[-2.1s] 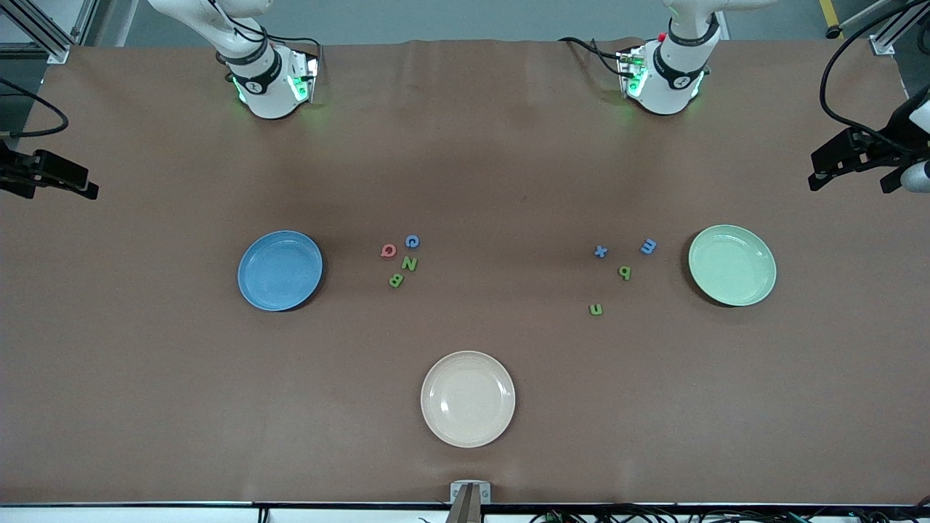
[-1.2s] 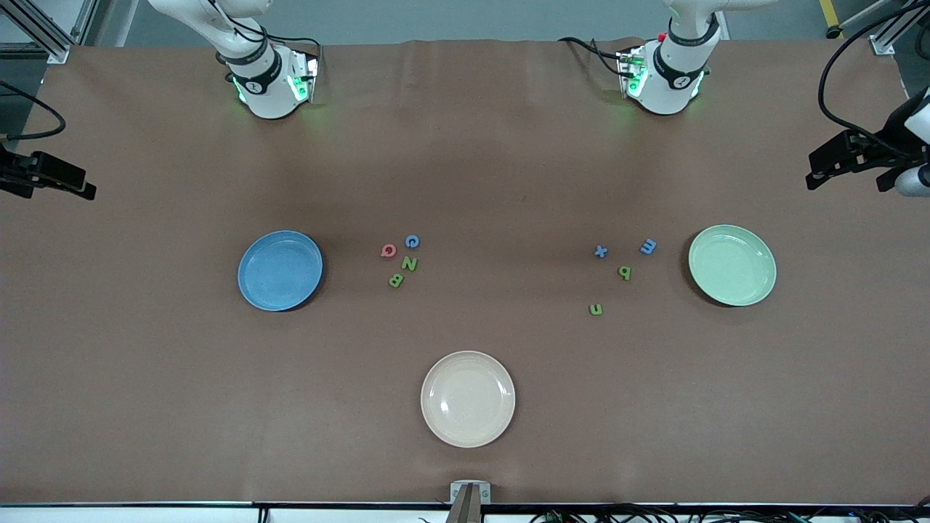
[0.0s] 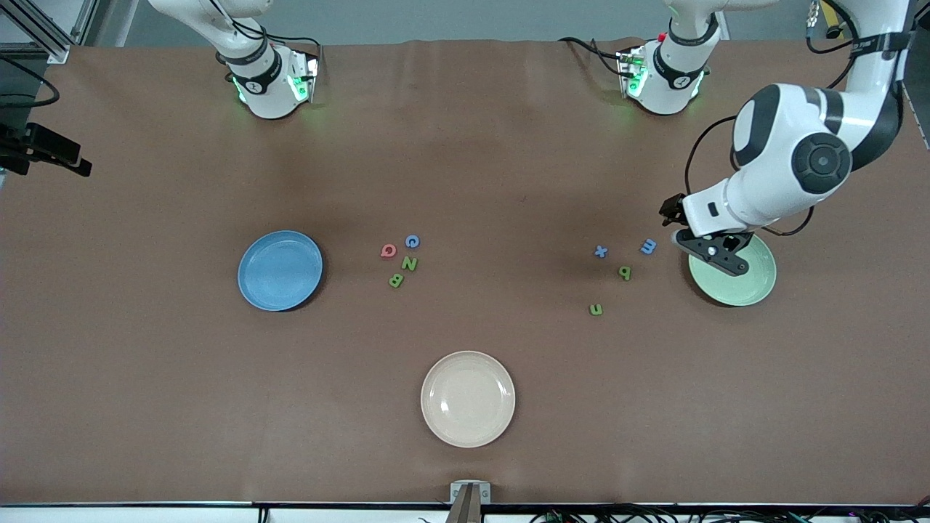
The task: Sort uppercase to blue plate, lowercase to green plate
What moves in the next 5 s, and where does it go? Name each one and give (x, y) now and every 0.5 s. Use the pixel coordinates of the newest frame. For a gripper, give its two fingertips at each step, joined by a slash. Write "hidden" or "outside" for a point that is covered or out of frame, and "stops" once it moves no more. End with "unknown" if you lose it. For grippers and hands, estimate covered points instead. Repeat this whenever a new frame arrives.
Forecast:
robot's left gripper: (666, 223)/(706, 245) (643, 238)/(677, 259) (634, 241)/(664, 261) (635, 240)/(659, 256) (635, 244)/(653, 256) (637, 246)/(652, 255) (640, 249)/(650, 254) (651, 245)/(661, 249) (709, 240)/(721, 245) (718, 251)/(729, 255) (705, 256)/(715, 260)
robot's right gripper: (30, 170)/(88, 171) (30, 158)/(89, 159) (30, 154)/(88, 154) (33, 151)/(91, 152) (39, 152)/(97, 151) (46, 152)/(104, 151) (46, 152)/(105, 151) (43, 153)/(102, 152) (42, 153)/(101, 152) (31, 152)/(91, 151) (36, 180)/(95, 180)

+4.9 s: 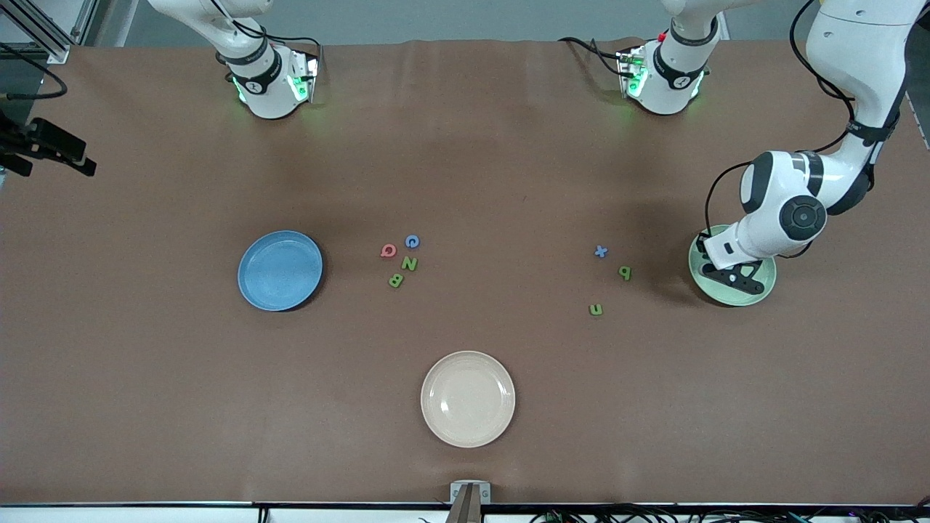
robot's left gripper: (705, 256)/(716, 260) (707, 257)/(720, 262) (700, 263)/(737, 277) (645, 273)/(687, 280) (605, 276)/(643, 284) (606, 266)/(639, 274) (614, 268)/(637, 273) (621, 270)/(632, 273) (624, 274)/(635, 276) (671, 265)/(683, 267) (720, 253)/(732, 256)
robot's right gripper: (33, 171)/(92, 171) (61, 216)/(115, 218) (72, 223)/(125, 229) (162, 238)/(208, 253) (237, 244)/(276, 263) (297, 242)/(330, 264) (332, 248)/(362, 270) (352, 247)/(379, 268) (367, 244)/(391, 263) (379, 243)/(397, 258) (385, 248)/(395, 256)

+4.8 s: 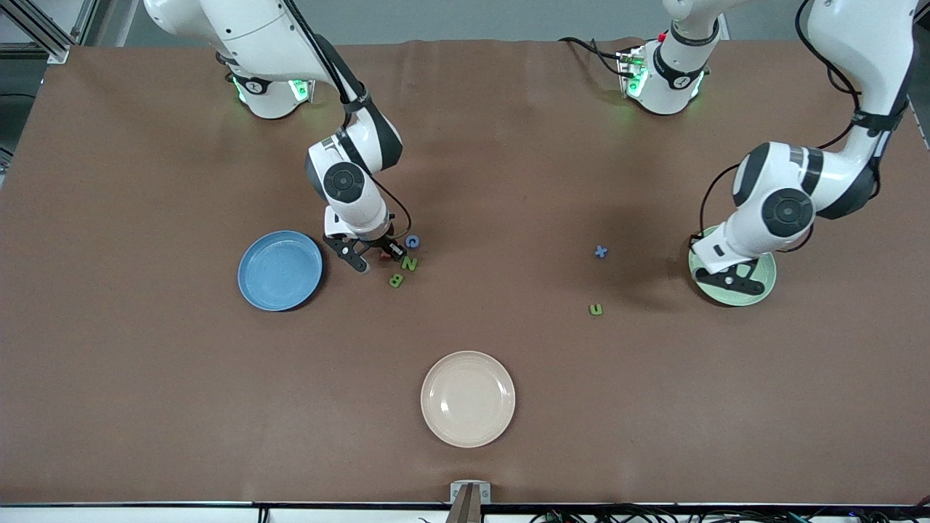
robot's left gripper: (701, 257)/(713, 260) (723, 249)/(735, 253) (719, 249)/(730, 252) (725, 248)/(736, 252) (721, 247)/(732, 251) (717, 246)/(745, 256) (684, 254)/(724, 266) (623, 249)/(663, 255) (594, 245)/(629, 256) (586, 247)/(615, 259) (587, 250)/(607, 258)
robot's right gripper: (381, 244)/(397, 257) (384, 248)/(394, 257) (332, 248)/(344, 256) (276, 253)/(289, 260) (273, 260)/(286, 266) (269, 257)/(295, 269) (307, 256)/(340, 272) (356, 266)/(389, 281) (371, 277)/(402, 291) (381, 275)/(407, 289) (390, 281)/(399, 286)

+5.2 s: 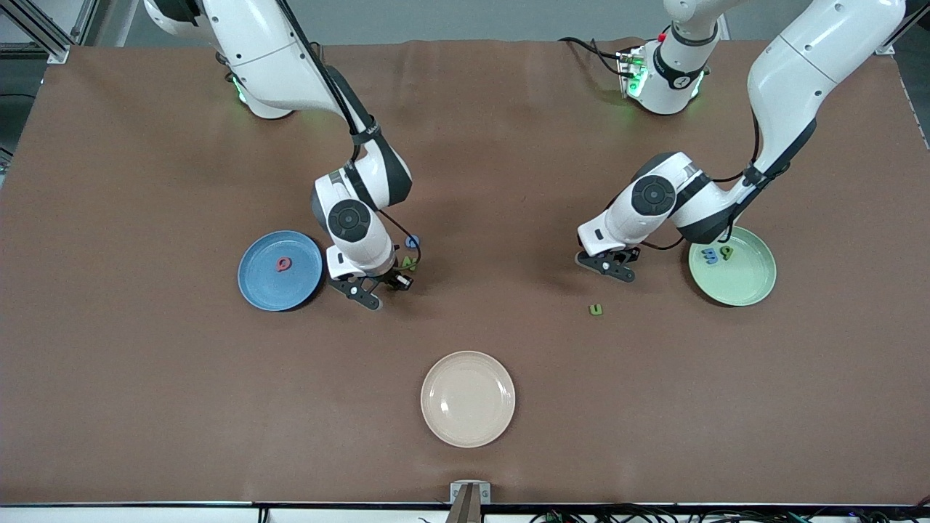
robot's left gripper: (587, 251)/(606, 258) (593, 255)/(602, 258) (613, 260)/(623, 263) (666, 265)/(677, 267) (715, 264)/(726, 267) (742, 263)/(753, 267) (741, 265)/(751, 268) (741, 264)/(751, 268) (740, 264)/(755, 269) (723, 266)/(761, 280) (684, 271)/(726, 279)
robot's right gripper: (388, 281)/(397, 286) (334, 278)/(344, 283) (283, 279)/(293, 282) (278, 276)/(295, 281) (297, 265)/(332, 279) (371, 256)/(407, 265) (389, 257)/(423, 264) (396, 263)/(421, 267) (401, 265)/(414, 268) (350, 269)/(363, 272) (289, 261)/(303, 262)

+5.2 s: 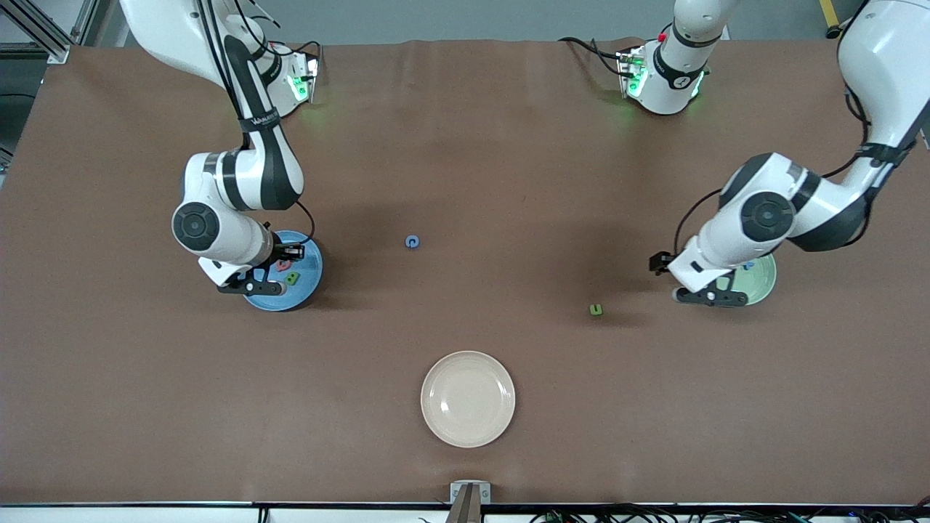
robot's left gripper: (657, 271)/(698, 274) (603, 283)/(642, 278) (582, 295)/(619, 290) (578, 311)/(614, 304) (583, 312)/(604, 308) (588, 313)/(598, 311) (605, 313)/(616, 311) (658, 289)/(669, 289) (707, 275)/(718, 277) (728, 274)/(739, 276) (726, 283)/(737, 285)
robot's right gripper: (281, 256)/(295, 257) (279, 255)/(292, 255) (283, 256)/(296, 257) (294, 255)/(307, 256) (285, 253)/(321, 255) (335, 245)/(372, 251) (379, 240)/(414, 246) (393, 241)/(427, 247) (407, 245)/(424, 248) (403, 247)/(417, 250) (343, 257)/(356, 259)

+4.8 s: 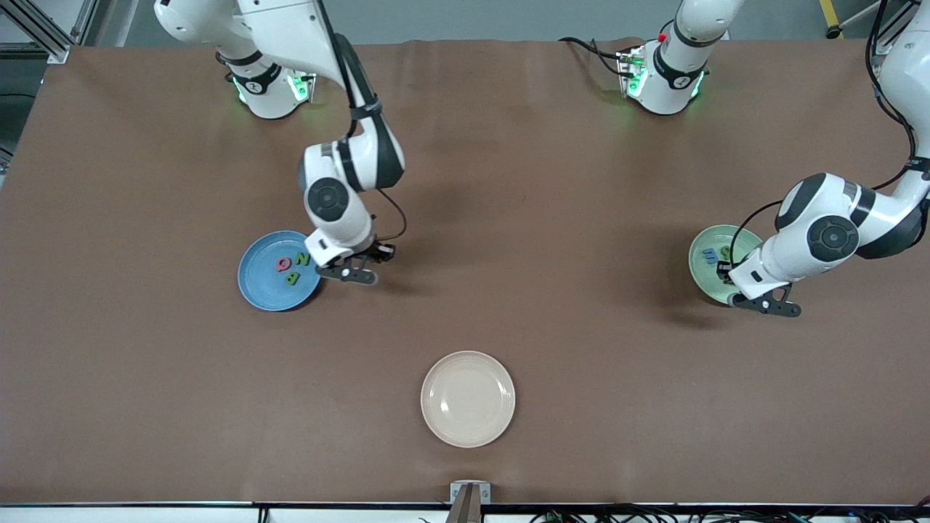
robot's left gripper: (727, 280)/(738, 282) (724, 284)/(735, 286) (717, 282)/(745, 289) (712, 281)/(752, 291) (716, 283)/(756, 292) (703, 278)/(742, 287) (684, 274)/(724, 282) (669, 272)/(709, 278) (675, 273)/(717, 278) (720, 261)/(766, 265) (763, 218)/(814, 223)
robot's right gripper: (366, 256)/(380, 259) (297, 260)/(311, 261) (262, 258)/(276, 257) (246, 259)/(260, 258) (234, 260)/(271, 257) (218, 265)/(258, 260) (126, 269)/(170, 267) (92, 268)/(142, 266) (87, 268)/(137, 266) (101, 270)/(151, 267) (103, 265)/(154, 264)

